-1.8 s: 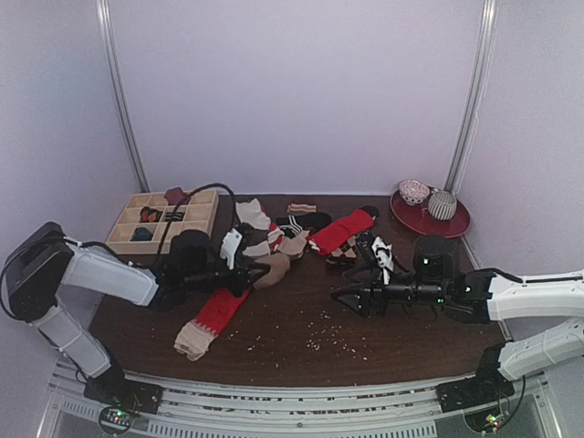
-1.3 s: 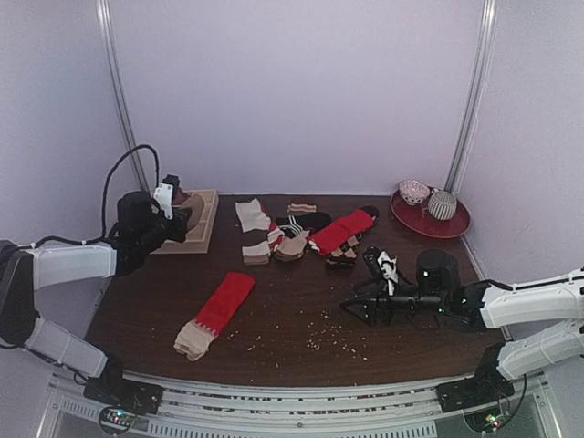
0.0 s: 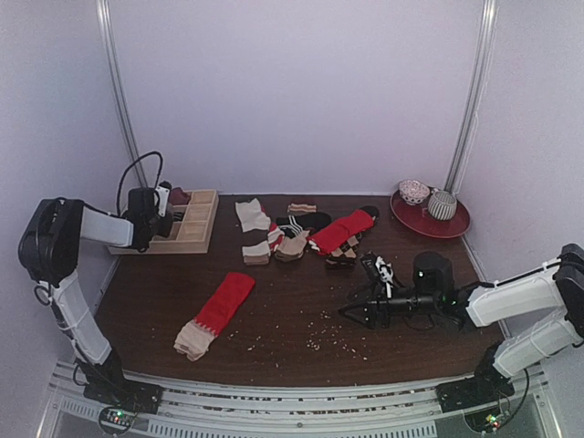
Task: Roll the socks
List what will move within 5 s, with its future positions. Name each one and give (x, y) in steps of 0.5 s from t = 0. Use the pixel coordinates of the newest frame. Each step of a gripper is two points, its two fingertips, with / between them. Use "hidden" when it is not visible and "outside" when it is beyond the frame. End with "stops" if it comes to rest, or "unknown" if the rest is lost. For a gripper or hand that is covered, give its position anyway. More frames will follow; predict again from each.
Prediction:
rolled tan sock: (165, 220) (164, 217) (163, 215) (163, 215) (167, 225) (169, 229) stops

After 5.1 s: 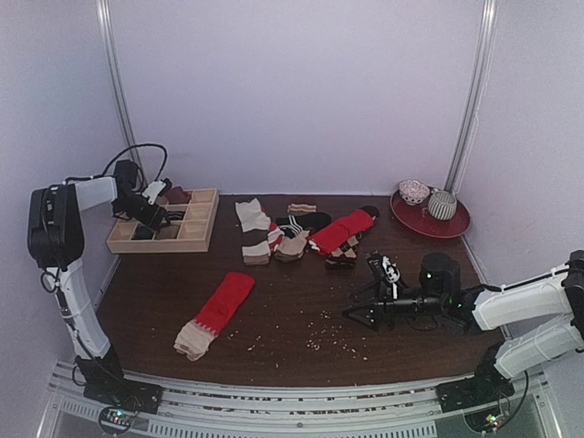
left gripper: (170, 226)/(168, 222) (164, 225)/(162, 221) (163, 237)/(161, 232) (160, 236)/(157, 233) (163, 236)/(158, 233) (164, 229)/(161, 227) (165, 200)/(161, 196) (168, 158)/(158, 155) (167, 150)/(153, 149) (185, 210)/(173, 205) (169, 216)/(155, 210)
right gripper: (342, 312)/(349, 297) (342, 312)/(348, 297) (342, 312)/(348, 297) (341, 311)/(348, 297) (341, 313)/(348, 298) (342, 312)/(350, 296) (344, 307)/(355, 289) (352, 272)/(373, 258) (378, 244)/(391, 242) (259, 285)/(270, 280) (206, 319)/(214, 311)

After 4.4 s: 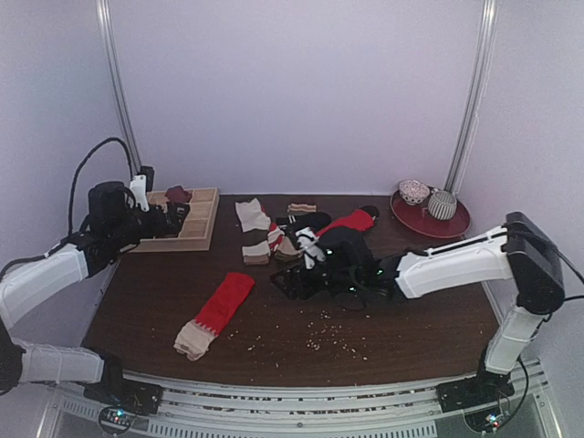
red and beige sock pair: (214, 315) (212, 314) (228, 314) (262, 313) (296, 312) (312, 312) (314, 313) stops
left gripper: (189, 209)/(177, 204) (168, 214)/(154, 209) (173, 222)/(161, 214) (209, 249)/(196, 244) (245, 278)/(231, 273) (265, 300)/(251, 295) (273, 317)/(258, 311) (280, 334)/(266, 326) (295, 350)/(284, 341) (303, 358)/(294, 349) (304, 357)/(298, 349)
right gripper: (271, 277)/(283, 274) (203, 318)/(212, 310) (221, 324)/(227, 314) (262, 338)/(263, 328) (303, 353)/(300, 341) (320, 358)/(316, 348) (318, 356)/(317, 348) (315, 354)/(318, 348) (314, 352)/(318, 347) (315, 351)/(319, 346) (318, 348)/(323, 342)

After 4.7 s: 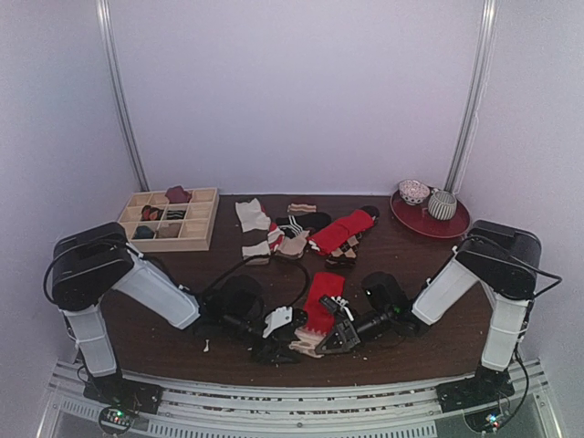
left gripper: (304, 360)/(296, 349) (304, 356)/(301, 349) (305, 352)/(305, 349) (305, 353)/(305, 349) (305, 353)/(305, 349) (288, 339)/(280, 330) (296, 358)/(291, 347) (300, 357)/(298, 345) (308, 355)/(305, 345) (314, 353)/(313, 348) (317, 358)/(316, 354)
right gripper: (316, 351)/(319, 347) (320, 345)/(326, 337) (323, 343)/(330, 331) (326, 358)/(321, 347) (319, 356)/(315, 345) (311, 350)/(316, 344) (308, 349)/(311, 344) (309, 350)/(313, 345) (313, 352)/(317, 347) (322, 353)/(326, 347) (337, 352)/(344, 344)

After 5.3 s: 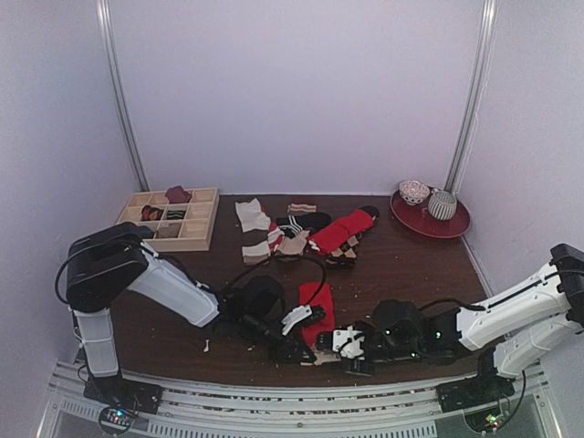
red and beige sock pair: (318, 323) (317, 324) (314, 324) (309, 325) (310, 327) (309, 327) (309, 327) (311, 326) (311, 326) (308, 324) (306, 323)
left gripper: (316, 361)/(315, 357) (313, 361)/(312, 357) (301, 361)/(299, 353) (284, 347)/(274, 340) (297, 358)/(289, 350) (298, 359)/(293, 353) (301, 360)/(299, 355) (306, 359)/(305, 354) (304, 357)/(302, 352) (297, 351)/(292, 345) (290, 345)/(282, 338)
right gripper: (335, 365)/(330, 354) (329, 372)/(325, 361) (323, 360)/(319, 350) (303, 359)/(306, 353) (302, 360)/(306, 355) (304, 360)/(307, 355) (310, 358)/(315, 351) (323, 355)/(330, 344) (324, 365)/(321, 355) (315, 362)/(315, 353) (305, 359)/(309, 352)

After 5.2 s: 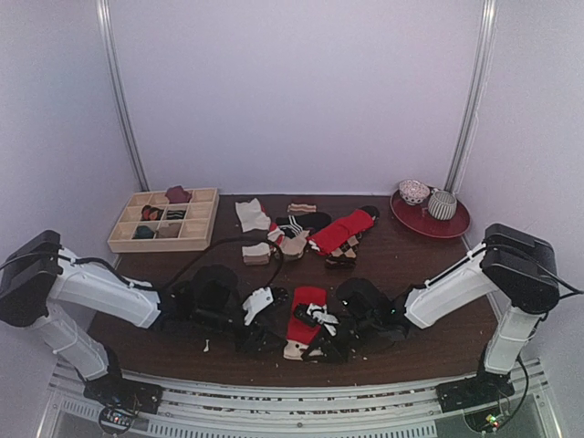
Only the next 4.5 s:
left gripper: (287, 343)/(278, 335) (289, 363)/(286, 351) (295, 365)/(291, 350) (301, 356)/(298, 349) (310, 351)/(308, 347) (306, 350)/(304, 346) (302, 350)/(300, 345) (288, 353)/(282, 344) (290, 349)/(282, 342) (295, 363)/(289, 350)
right gripper: (302, 358)/(307, 351) (300, 358)/(304, 352) (301, 358)/(304, 352) (306, 358)/(310, 352) (321, 345)/(328, 337) (321, 353)/(322, 343) (320, 361)/(317, 350) (306, 352)/(310, 344) (302, 355)/(306, 349) (306, 360)/(309, 355)

